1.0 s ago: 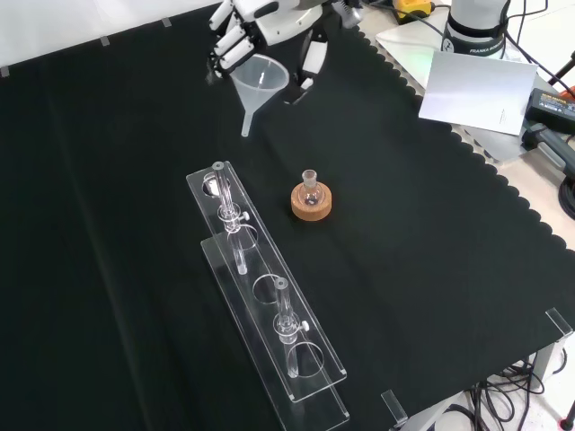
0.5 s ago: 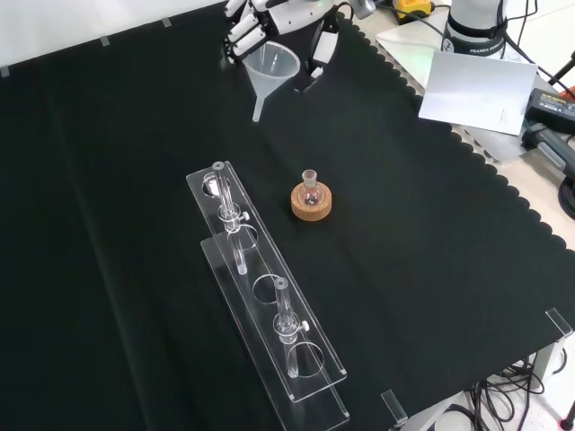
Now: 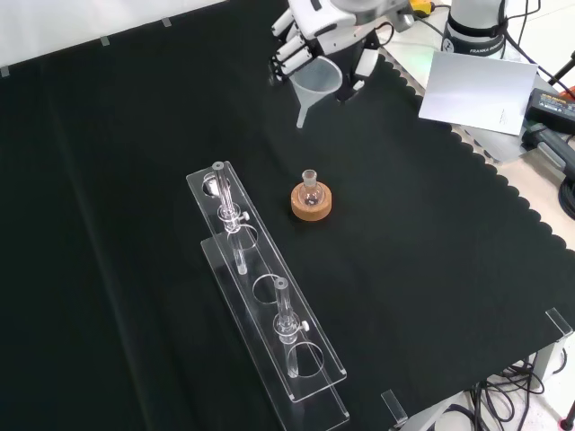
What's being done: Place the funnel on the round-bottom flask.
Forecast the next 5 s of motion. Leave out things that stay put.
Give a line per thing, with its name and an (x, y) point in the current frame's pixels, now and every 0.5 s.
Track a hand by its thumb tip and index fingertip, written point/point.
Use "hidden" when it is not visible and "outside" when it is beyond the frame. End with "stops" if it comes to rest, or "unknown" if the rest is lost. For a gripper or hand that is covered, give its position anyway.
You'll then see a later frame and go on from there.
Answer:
translucent plastic funnel: (314, 84) (324, 103) (325, 122) (324, 136) (322, 141) (315, 143) (312, 131) (309, 132) (308, 139) (308, 143) (310, 149)
white five-fingered robot hand: (342, 98)/(276, 83) (351, 117)/(286, 105) (353, 133)/(290, 125) (351, 147)/(291, 141) (347, 154)/(287, 148) (340, 156)/(280, 149) (336, 145)/(277, 136) (332, 146)/(274, 137) (331, 152)/(274, 144) (332, 156)/(274, 150) (333, 160)/(276, 156)

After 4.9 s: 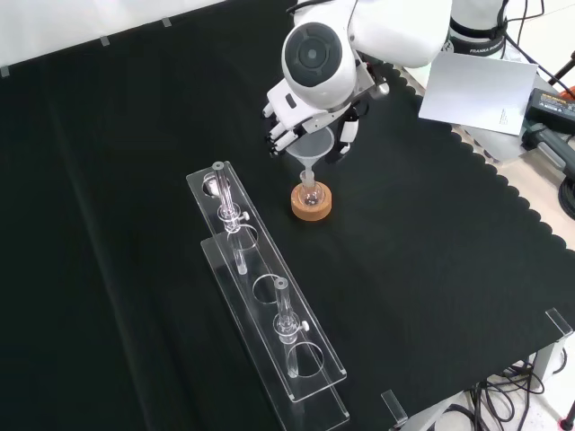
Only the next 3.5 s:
translucent plastic funnel: (309, 147) (314, 154) (315, 156) stops
white five-fingered robot hand: (332, 159)/(275, 154) (338, 166)/(281, 160) (339, 167)/(282, 162) (339, 168)/(283, 163) (340, 168)/(283, 164) (344, 167)/(280, 162) (349, 165)/(276, 159) (351, 164)/(274, 158)

